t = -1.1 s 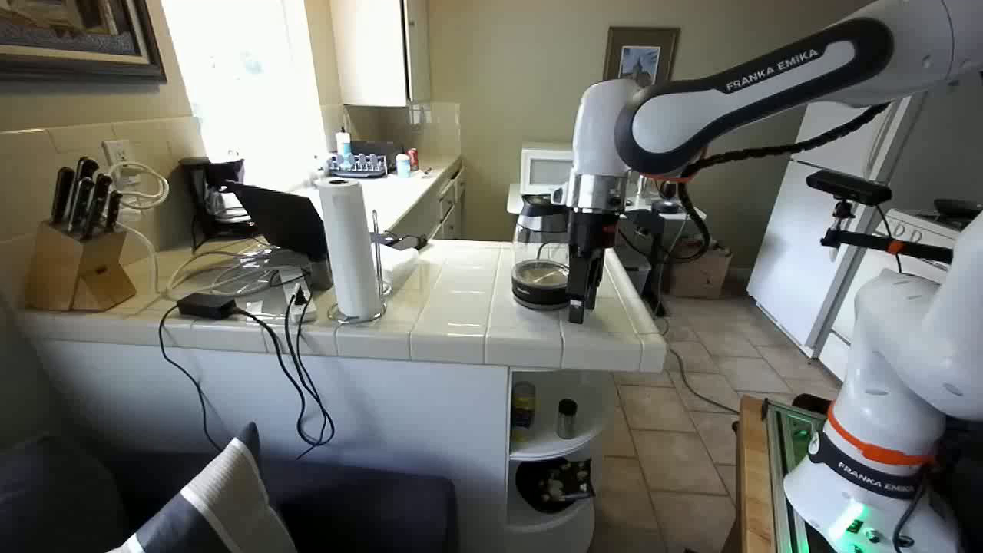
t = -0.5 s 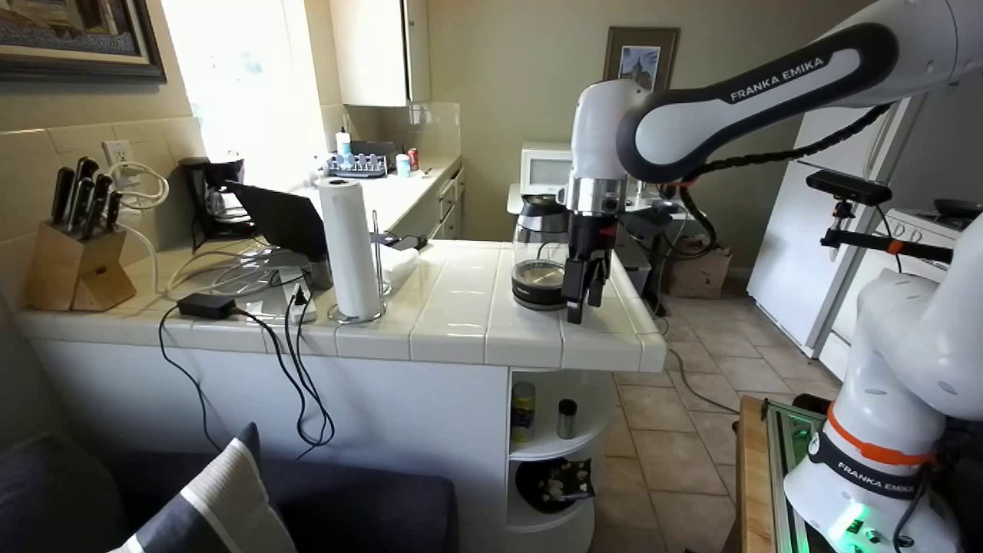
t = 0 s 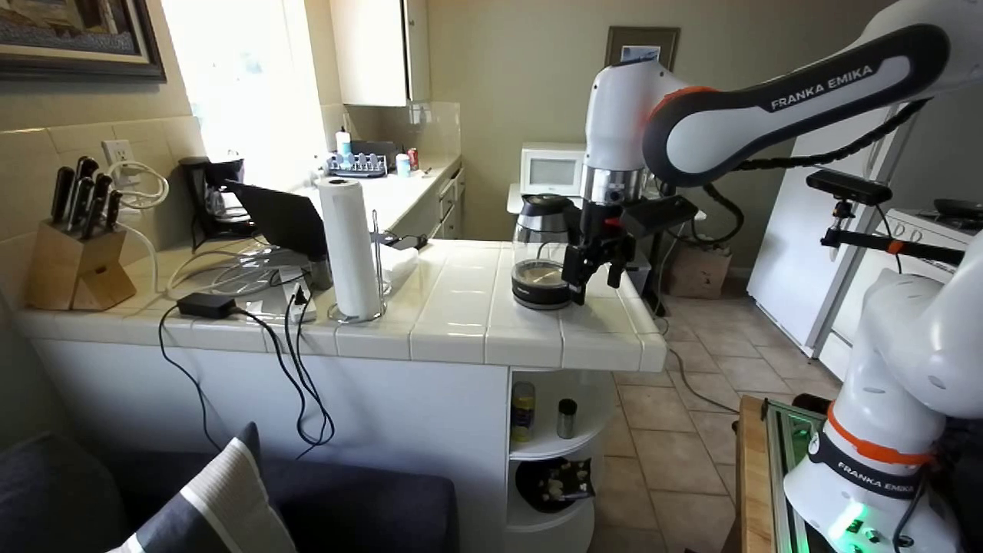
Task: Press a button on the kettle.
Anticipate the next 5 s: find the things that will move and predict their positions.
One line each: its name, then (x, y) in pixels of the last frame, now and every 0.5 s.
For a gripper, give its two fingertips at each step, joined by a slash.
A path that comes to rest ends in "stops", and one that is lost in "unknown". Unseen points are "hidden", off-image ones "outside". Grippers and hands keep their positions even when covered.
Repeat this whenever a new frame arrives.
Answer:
gripper: (611, 287)/(578, 303) (623, 254)/(605, 258) (639, 216)/(639, 216) (637, 198)/(637, 198) (615, 197)/(615, 197) (604, 210)/(603, 211) (601, 215)/(601, 215) (597, 213)/(597, 213) (590, 215)/(590, 215) stops

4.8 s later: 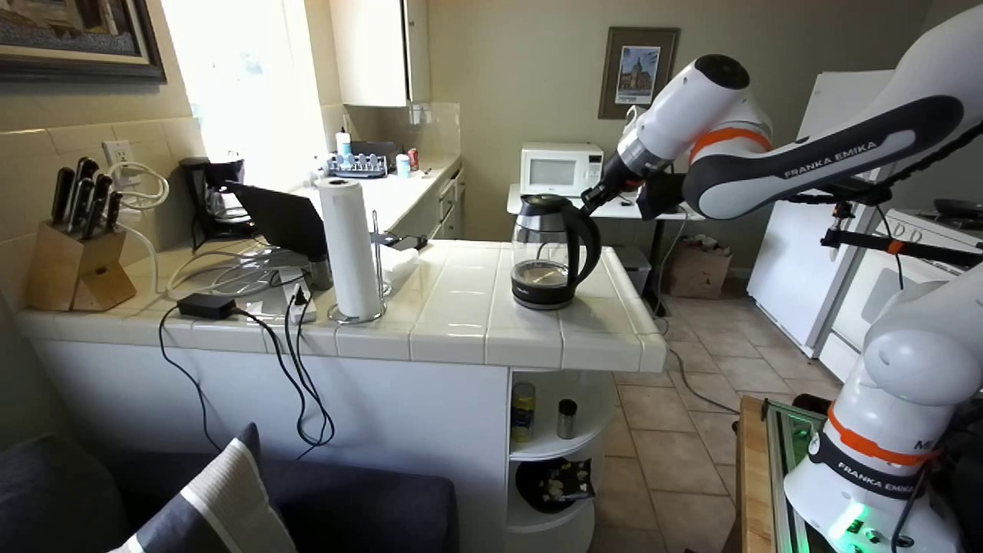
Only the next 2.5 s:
gripper: (584, 212)/(584, 212) (582, 217)/(582, 218) (611, 221)/(610, 221) (654, 207)/(637, 214) (683, 175)/(655, 189) unknown

